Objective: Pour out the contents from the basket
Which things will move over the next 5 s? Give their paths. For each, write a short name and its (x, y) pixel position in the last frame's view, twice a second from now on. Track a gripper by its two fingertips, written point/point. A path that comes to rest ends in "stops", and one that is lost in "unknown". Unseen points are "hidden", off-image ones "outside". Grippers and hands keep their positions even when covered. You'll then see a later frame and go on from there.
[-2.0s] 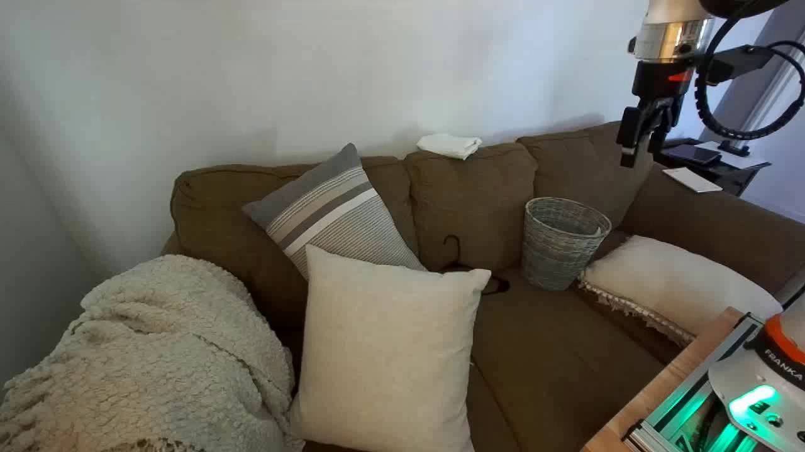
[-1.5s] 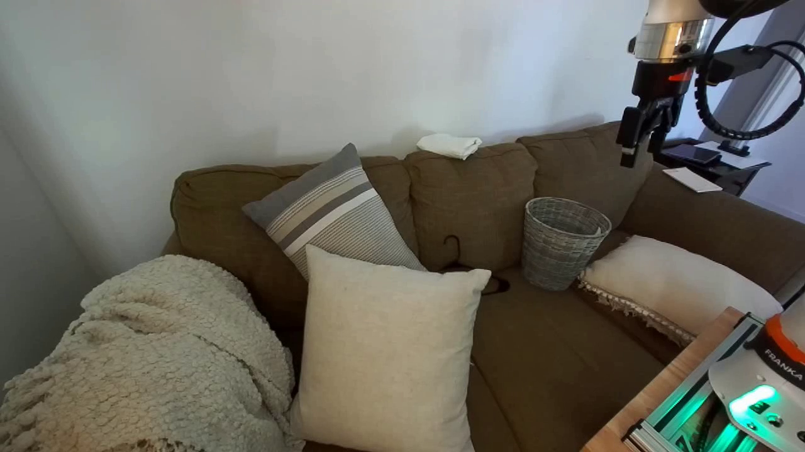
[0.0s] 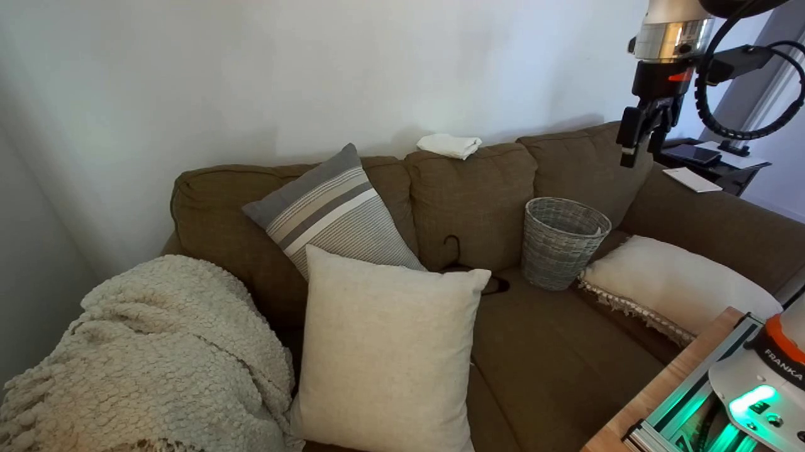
gripper: (653, 152)/(629, 166) (653, 152)/(629, 166) (653, 152)/(629, 166) (653, 152)/(629, 166) (653, 152)/(629, 166) (653, 152)/(629, 166) (653, 152)/(629, 166) (653, 152)/(629, 166) (666, 166)/(639, 181) (674, 186)/(647, 197) (675, 188)/(648, 197)

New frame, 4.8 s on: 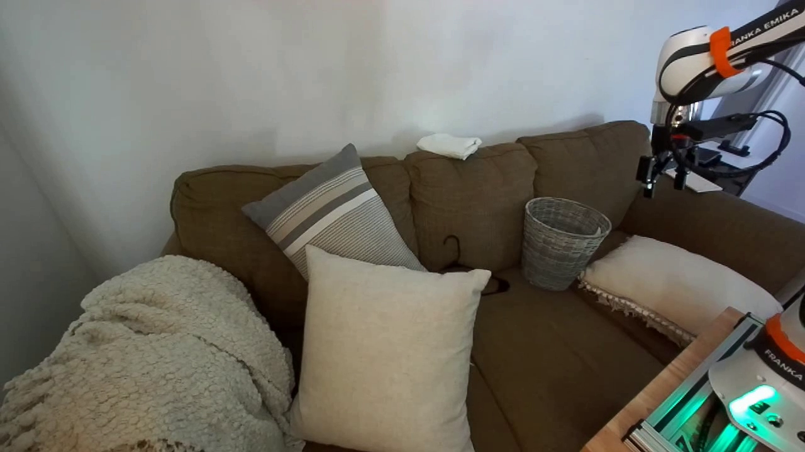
gripper: (678, 188)/(650, 197) (674, 188)/(647, 197) (670, 187)/(643, 195) (657, 189)/(628, 195) (643, 198)/(614, 202) (642, 197)/(613, 201) (634, 205)/(605, 208) (629, 215)/(601, 216) (620, 221)/(593, 218) (626, 218)/(600, 212) (618, 218)/(592, 214)

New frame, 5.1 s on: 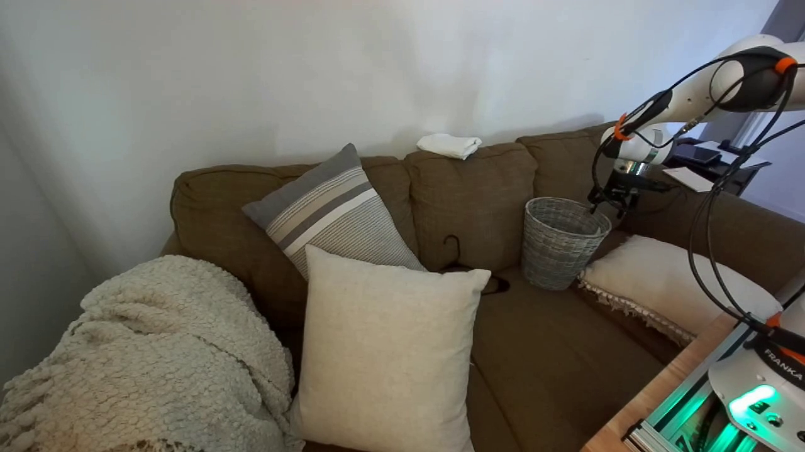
gray wicker basket: (565, 244) (565, 244) (565, 244) (565, 244) (565, 244) (565, 244) (565, 244) (565, 244) (563, 243) (563, 238) (569, 226)
gripper: (619, 218)/(594, 214) (620, 216)/(598, 214) (619, 216)/(597, 214) (618, 215)/(596, 213) (612, 216)/(590, 214) (601, 227)/(584, 227) (597, 231)/(591, 231) (595, 231)/(593, 231) (595, 231)/(592, 231) (593, 221)/(591, 221) (597, 205)/(595, 205)

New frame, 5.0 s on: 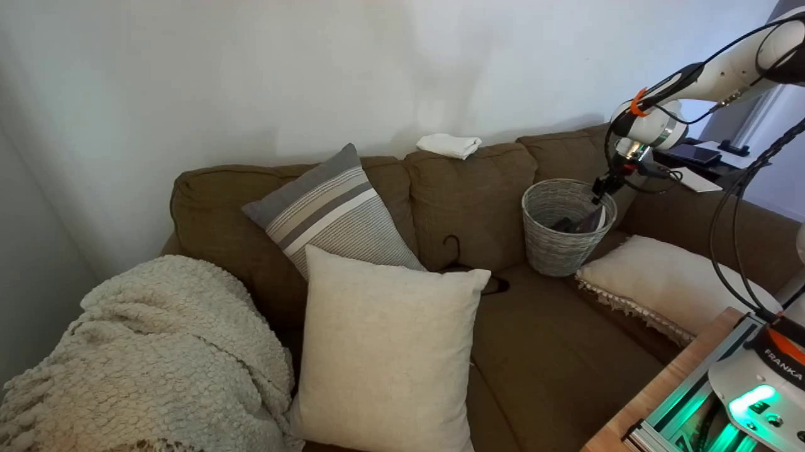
gray wicker basket: (569, 226) (568, 248) (572, 261) (577, 262) (577, 262) (577, 262) (577, 262) (577, 262) (576, 262) (579, 252) (593, 220)
blue book: (584, 232) (585, 253) (590, 265) (595, 267) (595, 267) (595, 267) (595, 267) (595, 267) (594, 267) (597, 258) (611, 229)
gripper: (597, 205)/(595, 205) (597, 225)/(595, 224) (603, 234)/(598, 232) (603, 218)/(591, 220) (601, 223)/(595, 228) (600, 221)/(596, 228) (587, 220)/(583, 229) (578, 229)/(575, 236) (578, 231)/(577, 232) (577, 231)/(577, 232) (588, 213)/(589, 214)

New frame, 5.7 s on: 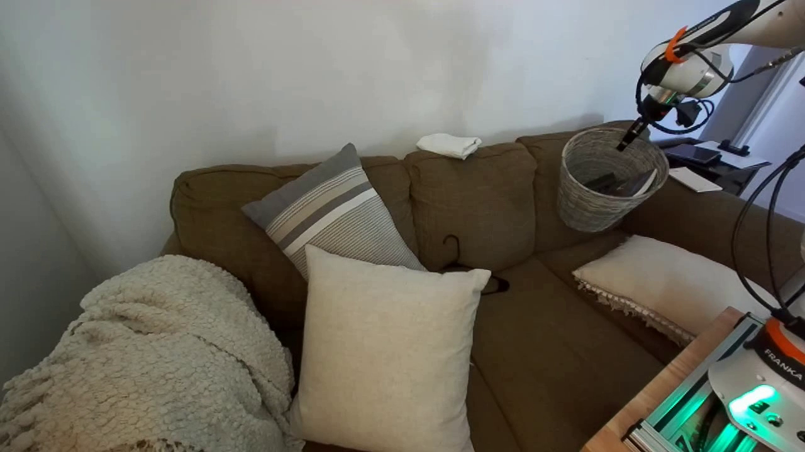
gray wicker basket: (611, 178) (612, 172) (606, 185) (616, 177) (627, 167) (638, 156) (645, 150) (653, 144) (633, 132) (637, 151) (613, 170)
blue book: (630, 191) (630, 185) (625, 200) (632, 193) (615, 183) (599, 173) (572, 202) (530, 277) (487, 327) stops
black remote control: (599, 185) (602, 179) (604, 195) (619, 192) hidden hidden hidden (572, 216) (513, 261) stops
red cup: hidden hidden hidden hidden hidden (633, 158) (593, 206) (503, 316) (464, 355) stops
white plush toy: hidden hidden hidden hidden hidden hidden hidden (601, 200) (535, 291) stops
gripper: (621, 149)/(620, 151) (628, 140)/(627, 142) (624, 159)/(622, 161) (634, 140)/(632, 142) (620, 115)/(619, 118) (625, 100)/(624, 103) (620, 103)/(620, 107) (614, 104)/(615, 107) (616, 84)/(617, 87) (655, 108)/(655, 111) (634, 130)/(632, 133)

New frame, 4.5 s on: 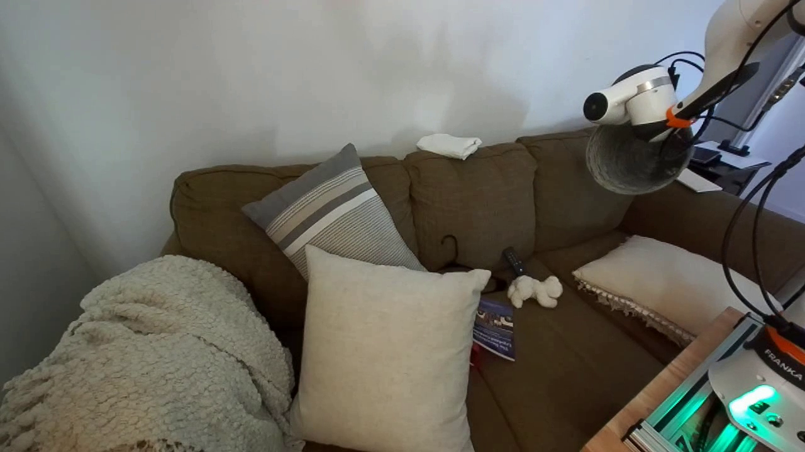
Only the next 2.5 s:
gray wicker basket: (639, 149) (614, 169) (590, 188) (569, 207) (565, 223) (562, 240)
gripper: (655, 106)/(654, 110) (636, 128)/(635, 131) (612, 152)/(610, 154) (591, 184)/(589, 184) (583, 218)/(581, 218) (588, 213)/(581, 210)

